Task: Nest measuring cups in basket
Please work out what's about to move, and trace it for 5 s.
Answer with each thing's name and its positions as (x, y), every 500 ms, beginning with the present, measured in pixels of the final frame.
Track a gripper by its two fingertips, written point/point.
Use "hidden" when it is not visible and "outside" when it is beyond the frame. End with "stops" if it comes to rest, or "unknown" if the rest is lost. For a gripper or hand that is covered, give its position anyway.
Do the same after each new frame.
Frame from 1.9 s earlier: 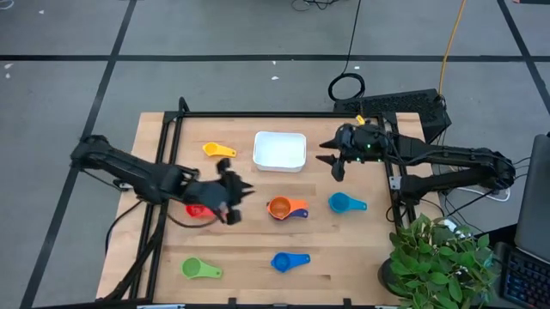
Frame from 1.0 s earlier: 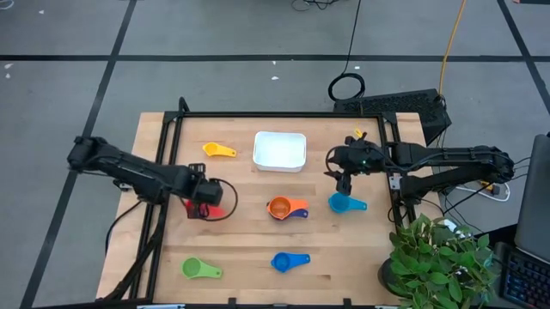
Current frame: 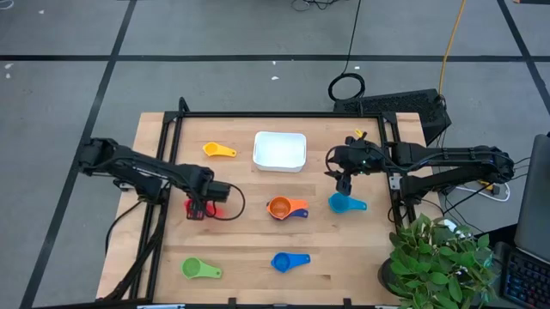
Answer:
red measuring cup: (203, 209) (209, 205) (242, 200) (277, 206) (284, 204) stops
robot's left gripper: (202, 192)/(200, 203) (200, 195)/(200, 196) (241, 190)/(241, 190) (273, 199)/(273, 199) (276, 193)/(276, 193) (276, 192)/(276, 198) (259, 170)/(259, 178) (243, 165)/(243, 172) (236, 170)/(236, 177) stops
robot's right gripper: (325, 173)/(327, 162) (324, 172)/(326, 162) (319, 169)/(321, 158) (318, 168)/(320, 157) (318, 168)/(320, 157) (318, 168)/(320, 157) (304, 191)/(305, 180) (291, 203)/(292, 192) (291, 210)/(293, 194) (291, 215)/(294, 195) (291, 220)/(295, 200)

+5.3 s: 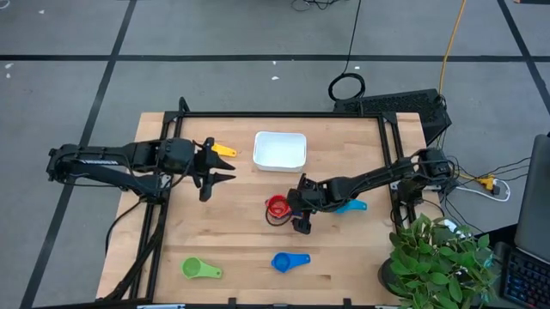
teal measuring cup: (346, 203) (346, 203) (346, 203) (346, 203) (346, 203) (346, 203) (346, 203) (346, 203) (346, 203) (342, 200) (316, 185)
robot's right gripper: (291, 220)/(295, 199) (291, 220)/(297, 200) (293, 216)/(298, 198) (295, 212)/(296, 202) (295, 214)/(296, 205) (303, 223)/(303, 205) (335, 208)/(337, 191) (354, 212)/(358, 197) (353, 213)/(357, 199) (352, 209)/(353, 203) (322, 197)/(323, 190)

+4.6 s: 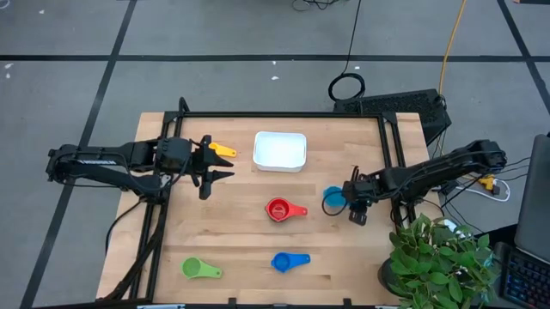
teal measuring cup: (341, 198) (310, 181) (284, 195) (285, 204) (285, 203) (286, 204) (286, 209) stops
robot's left gripper: (234, 166)/(235, 173) (236, 164)/(236, 172) (236, 165)/(236, 172) (235, 165)/(235, 172) (235, 165)/(235, 172) (235, 165)/(235, 172) (234, 166)/(235, 173) (212, 194)/(212, 200) (193, 230)/(192, 237) (198, 246)/(195, 257) (194, 247)/(190, 262)
robot's right gripper: (349, 209)/(351, 203) (316, 194)/(317, 187) (292, 203)/(291, 195) (295, 212)/(295, 204) (295, 211)/(295, 204) (295, 213)/(295, 205) (296, 215)/(296, 204) (298, 205)/(299, 194) stops

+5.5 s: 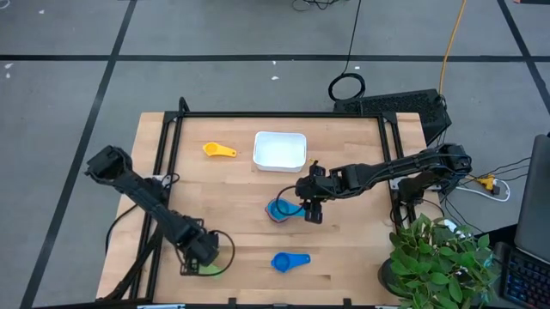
green measuring cup: (201, 268) (250, 230) (275, 213) (286, 208) stops
robot's left gripper: (196, 253)/(196, 254) (241, 220)/(241, 221) (274, 193)/(274, 193) (277, 200)/(277, 201) (276, 198)/(277, 205) (263, 177)/(263, 190) (234, 168)/(234, 179) (232, 167)/(232, 177) (232, 162)/(233, 173) stops
robot's right gripper: (300, 203)/(301, 192) (302, 192)/(304, 181) (318, 165)/(322, 154) (323, 164)/(328, 153) (323, 164)/(328, 153) (315, 181)/(317, 169) (292, 208)/(290, 195) (289, 202)/(288, 189) (286, 238)/(284, 224) (297, 259)/(296, 245) (298, 266)/(295, 247)

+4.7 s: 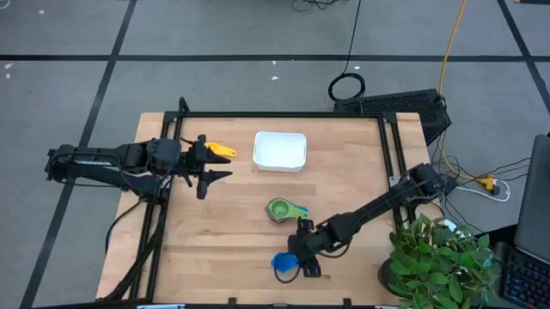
blue measuring cup: (289, 261) (288, 263) (288, 264) (287, 264) (287, 264) (285, 260) (284, 256) (270, 245) (263, 229) (262, 219) (261, 209)
robot's left gripper: (232, 162)/(233, 172) (231, 159)/(233, 169) (231, 159)/(233, 169) (231, 159)/(233, 169) (231, 163)/(232, 173) (230, 166)/(231, 176) (230, 166)/(231, 176) (235, 169)/(235, 180) (252, 200)/(249, 212) (264, 200)/(259, 218) (262, 212)/(261, 214)
robot's right gripper: (296, 262)/(295, 247) (297, 265)/(295, 247) (297, 264)/(295, 246) (285, 269)/(281, 251) (280, 275)/(275, 257) (280, 276)/(275, 256) (277, 271)/(274, 256) (260, 258)/(258, 241) (258, 238)/(250, 219) (250, 226)/(243, 209) (258, 213)/(251, 198)

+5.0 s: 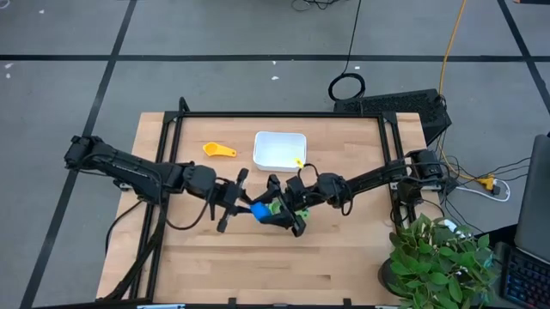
blue measuring cup: (261, 209) (254, 208) (254, 186) (255, 163) (266, 161) (265, 160) (267, 169) (270, 179) (272, 186) stops
robot's left gripper: (262, 212)/(261, 214) (258, 216)/(258, 216) (263, 183)/(263, 184) (262, 170)/(262, 170) (272, 169)/(272, 169) (272, 167)/(272, 167) (266, 167)/(269, 173) (230, 161)/(233, 169) (229, 161)/(231, 168) (245, 185)/(246, 192) (262, 185)/(260, 199)
robot's right gripper: (258, 213)/(251, 198) (266, 214)/(256, 198) (266, 198)/(271, 179) (264, 182)/(275, 168) (264, 170)/(275, 157) (267, 166)/(274, 159) (270, 169)/(275, 163) (276, 194)/(276, 191) (286, 203)/(286, 203) (286, 193)/(286, 192) (287, 194)/(288, 185)

